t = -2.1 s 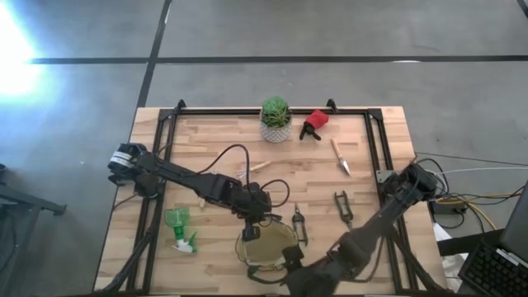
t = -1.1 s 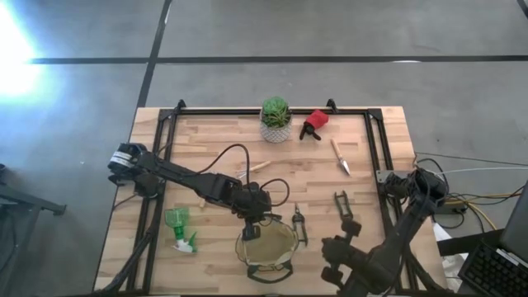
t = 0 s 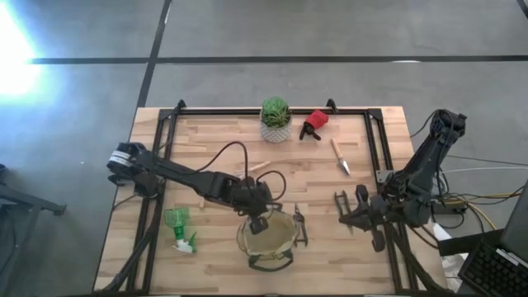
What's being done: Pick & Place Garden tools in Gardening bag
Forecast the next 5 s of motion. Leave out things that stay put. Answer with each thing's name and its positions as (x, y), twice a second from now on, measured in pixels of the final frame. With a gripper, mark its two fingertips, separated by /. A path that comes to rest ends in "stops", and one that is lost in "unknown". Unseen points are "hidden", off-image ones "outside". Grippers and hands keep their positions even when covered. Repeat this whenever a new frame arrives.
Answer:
khaki gardening bag with green handles: (268, 236) (269, 229) (270, 221) stops
robot's left gripper: (267, 209)/(267, 209) (268, 198)/(268, 198) (266, 201)/(267, 204) (265, 197)/(268, 209) (253, 180)/(254, 193) (225, 164)/(227, 176) (222, 176)/(223, 187) stops
robot's right gripper: (340, 221)/(340, 221) (340, 222)/(340, 222) (340, 222)/(340, 222) (340, 222)/(340, 222) (338, 224)/(338, 224) (336, 222)/(336, 222) (334, 210)/(334, 210) (345, 207)/(345, 207) (340, 209)/(346, 207) (337, 205)/(344, 203) (335, 204)/(341, 202)

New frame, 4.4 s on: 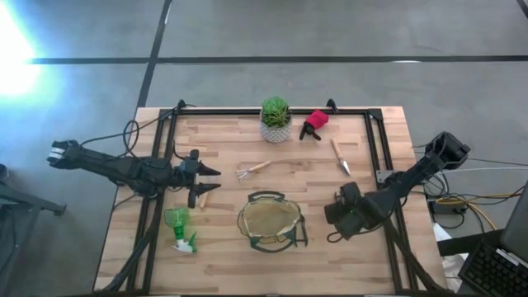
dark green pruning shears: (344, 210) (344, 210) (344, 210) (344, 210) (344, 210) (334, 199) (323, 189) (312, 183) (297, 196) (286, 202) (277, 206)
robot's right gripper: (338, 206)/(345, 204) (334, 204)/(341, 202) (335, 207)/(340, 205) (337, 206)/(339, 206) (338, 206)/(338, 206) (320, 197)/(321, 197) (308, 182)/(308, 182) (307, 179)/(307, 179) (294, 194)/(294, 193) (282, 214)/(282, 214) (267, 219)/(267, 218)

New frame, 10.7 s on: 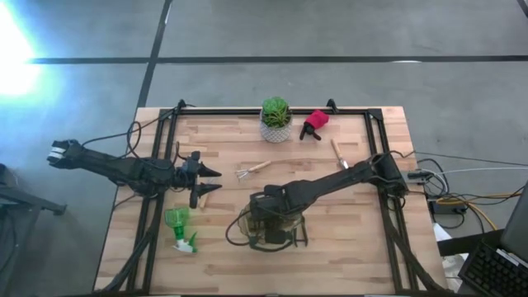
robot's left gripper: (222, 175)/(222, 186) (222, 175)/(222, 186) (222, 175)/(222, 186) (222, 175)/(222, 186) (219, 180)/(220, 189) (206, 180)/(212, 186) (204, 183)/(211, 189) (206, 182)/(213, 187) (208, 182)/(215, 188) (211, 185)/(213, 186) (211, 186)/(214, 188)
robot's right gripper: (265, 224)/(265, 217) (262, 224)/(262, 218) (280, 215)/(281, 212) (299, 227)/(299, 225) (309, 233)/(310, 232) (329, 213)/(329, 212) (329, 207)/(330, 206) stops

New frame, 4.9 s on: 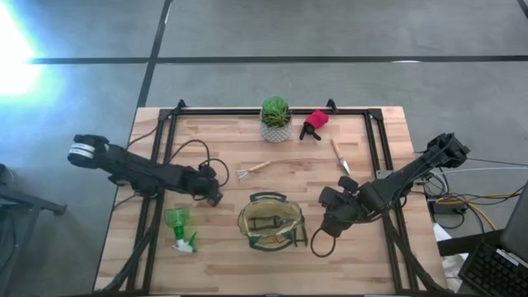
small wooden-handled hand rake: (210, 189) (215, 181) (222, 181) (229, 186) (236, 193) (246, 205) (260, 209) (264, 209) (265, 209) (267, 208) (272, 212)
robot's left gripper: (211, 186)/(213, 188) (219, 177)/(221, 180) (235, 170)/(236, 173) (239, 176)/(240, 179) (244, 189)/(243, 192) (254, 201)/(252, 205) (269, 207)/(267, 211) (271, 207)/(270, 211) (269, 208)/(268, 212) (275, 207)/(274, 211) (276, 212)/(275, 216)

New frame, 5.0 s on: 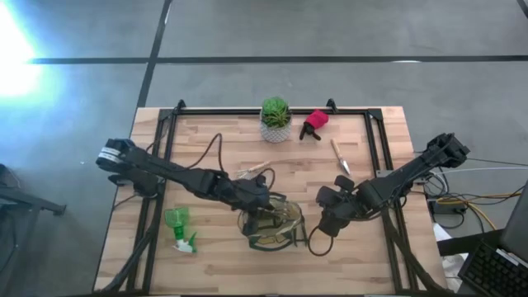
khaki gardening bag with green handles: (270, 221) (270, 221) (270, 221) (270, 221) (270, 219) (270, 219) (267, 216) (267, 215) (271, 219) (270, 214) (271, 205)
robot's left gripper: (276, 211)/(275, 216) (275, 214)/(275, 218) (273, 213)/(273, 217) (272, 214)/(272, 218) (273, 215)/(273, 219) (273, 212)/(272, 222) (270, 209)/(270, 222) (269, 214)/(267, 228) (273, 224)/(268, 237) (277, 208)/(275, 221) (275, 214)/(275, 215)

